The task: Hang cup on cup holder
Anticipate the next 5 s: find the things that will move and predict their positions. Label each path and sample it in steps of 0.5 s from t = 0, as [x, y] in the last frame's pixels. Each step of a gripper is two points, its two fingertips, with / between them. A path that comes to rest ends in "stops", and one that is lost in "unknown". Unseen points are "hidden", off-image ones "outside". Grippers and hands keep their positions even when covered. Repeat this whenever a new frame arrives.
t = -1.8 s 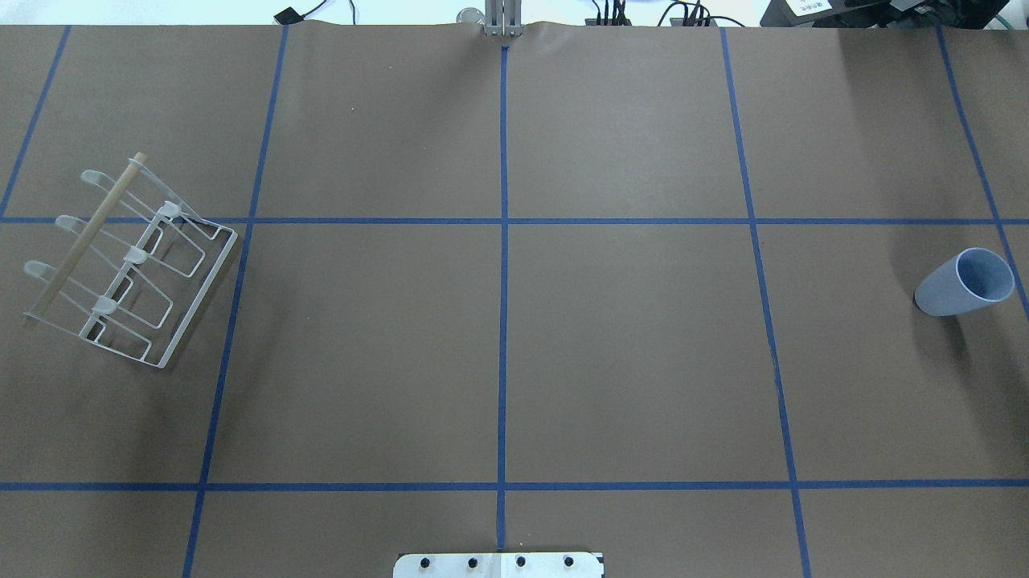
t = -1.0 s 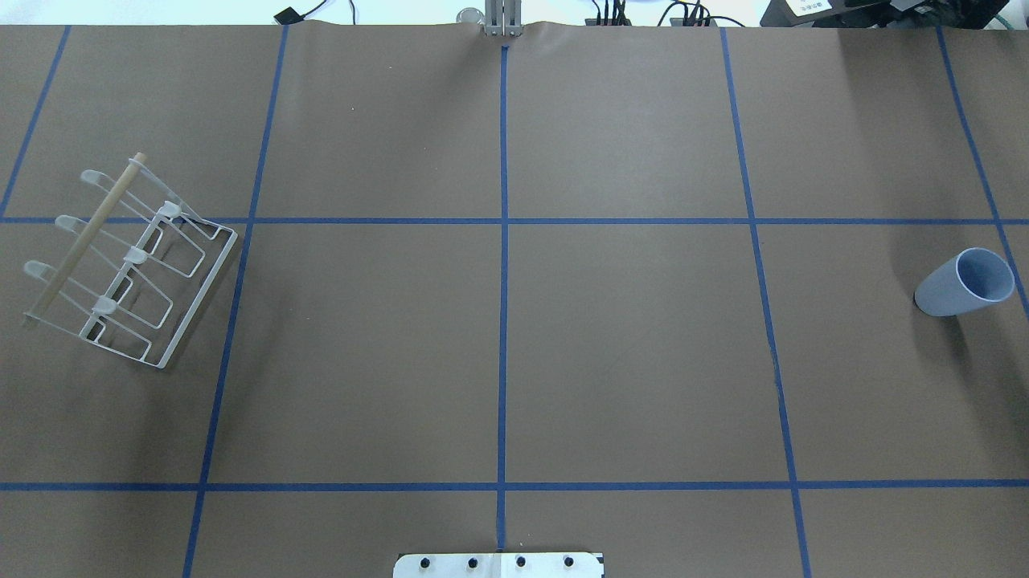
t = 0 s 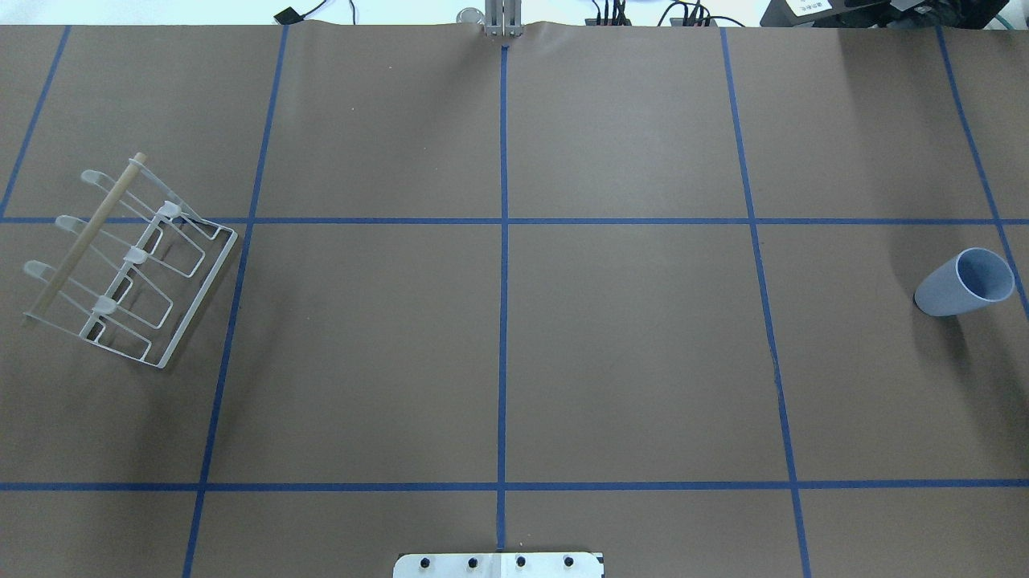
light blue cup: [965, 283] [965, 283] [965, 283] [965, 283] [965, 283] [965, 283] [965, 283] [965, 283] [963, 283] [955, 276] [933, 247]
robot's right gripper: outside outside outside outside [1023, 265]/outside [1010, 278]/outside [1007, 285]/outside [994, 292]/outside [991, 291]/outside [997, 279]/[999, 278] [973, 251]/[975, 250]

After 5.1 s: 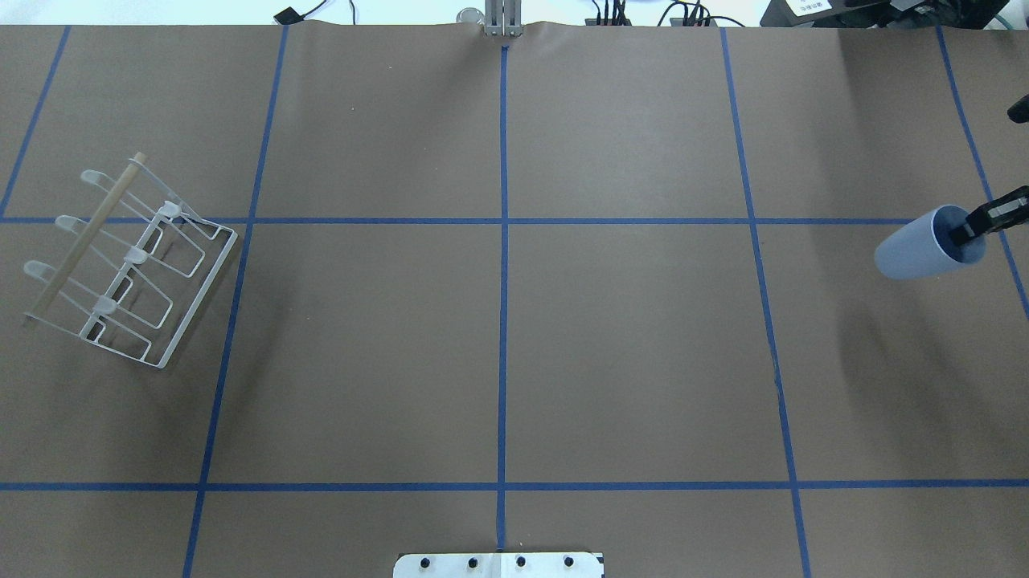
light blue cup: [929, 242] [879, 203] [835, 195] [795, 210] [748, 200] [700, 175] [660, 172] [641, 185] [630, 203] [623, 224] [618, 246]
robot's left gripper: outside outside outside/[5, 72] [102, 80]/[128, 41] [300, 116]/[314, 54] [457, 191]/[468, 119] [510, 208]/[512, 121] [536, 225]/[535, 130] [556, 253]/[560, 157] [562, 265]/[570, 169] [562, 266]/[570, 170]
robot's right gripper: [968, 242]/[970, 242] [917, 197]/[919, 198] [871, 202]/[873, 203] [832, 226]/[833, 227] [779, 226]/[780, 228] [731, 196]/[731, 199] [683, 200]/[683, 203] [661, 209]/[661, 212] [654, 228]/[653, 230] [642, 266]/[641, 269] [635, 289]/[635, 291]

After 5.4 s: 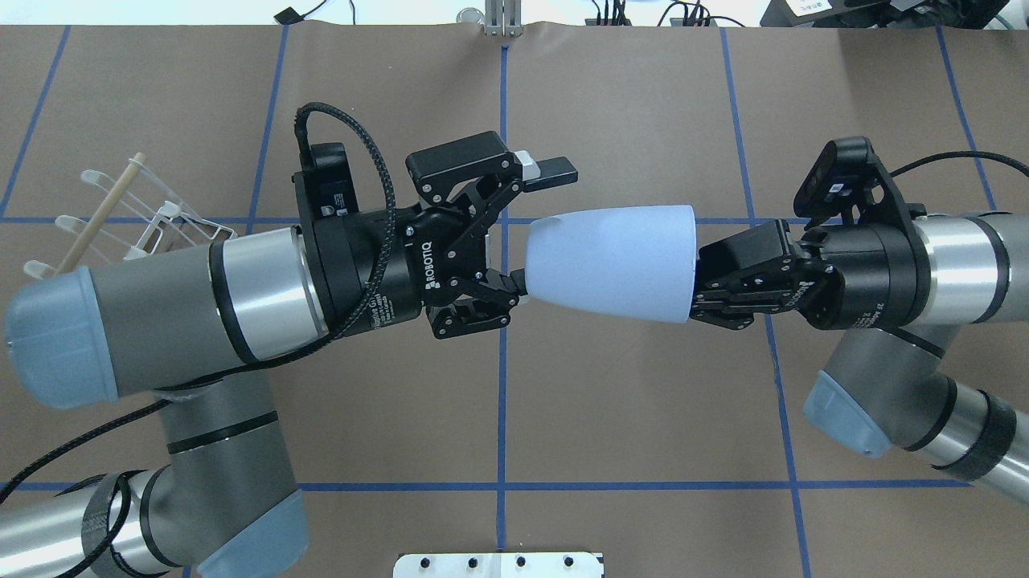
light blue cup: [614, 262] [615, 259] [616, 258] [615, 260] [614, 266] [613, 272] [572, 200] [480, 132] [394, 92] [311, 61] [236, 58]
robot's left gripper: [561, 267]/[569, 172] [557, 271]/[565, 176] [557, 272]/[565, 178] [561, 279]/[570, 188] [567, 305]/[575, 237] [563, 318]/[573, 250] [521, 235]/[526, 162] [441, 161]/[449, 94] [353, 112]/[373, 57] [274, 66]/[305, 22] [195, 56]/[237, 25]
robot's right gripper: [634, 289]/[634, 291] [635, 287]/[635, 289] [635, 284]/[635, 287] [635, 282]/[635, 284] [638, 262]/[634, 280] [664, 245]/[650, 295] [705, 238]/[694, 284] [793, 147]/[791, 186] [893, 117]/[917, 120] [1023, 126]/outside outside

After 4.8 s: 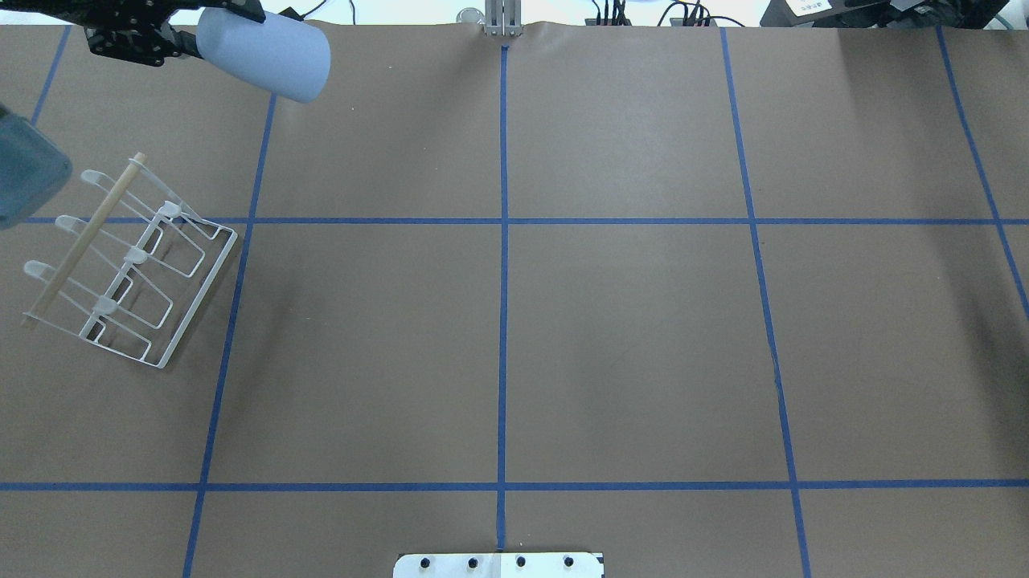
light blue cup: [264, 53] [190, 66] [140, 94] [113, 135] [130, 169] [139, 181] [147, 189] [157, 199] [171, 211] [185, 222] [191, 226]
robot's left gripper: [224, 54]/[262, 18] [146, 58]/[191, 34] [94, 80]/[147, 67] [73, 116]/[131, 113] [94, 149]/[152, 150] [108, 166]/[165, 169] [113, 170]/[169, 173] [123, 180]/[178, 183] [127, 190]/[181, 195] [116, 188]/[182, 197] [61, 145]/[138, 160]

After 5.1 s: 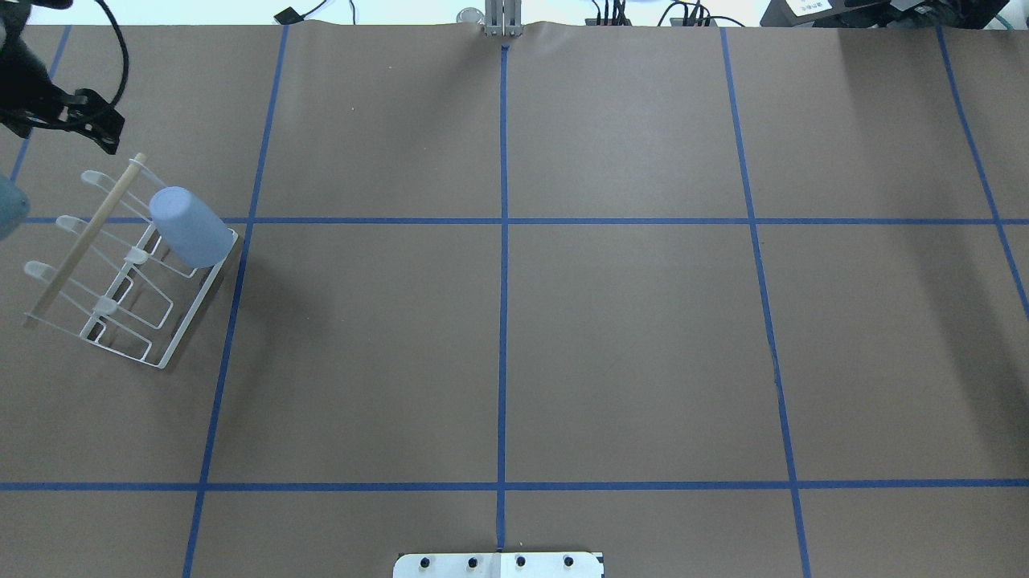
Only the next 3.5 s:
robot's left gripper: [38, 136]/[116, 151] outside outside outside outside outside stops

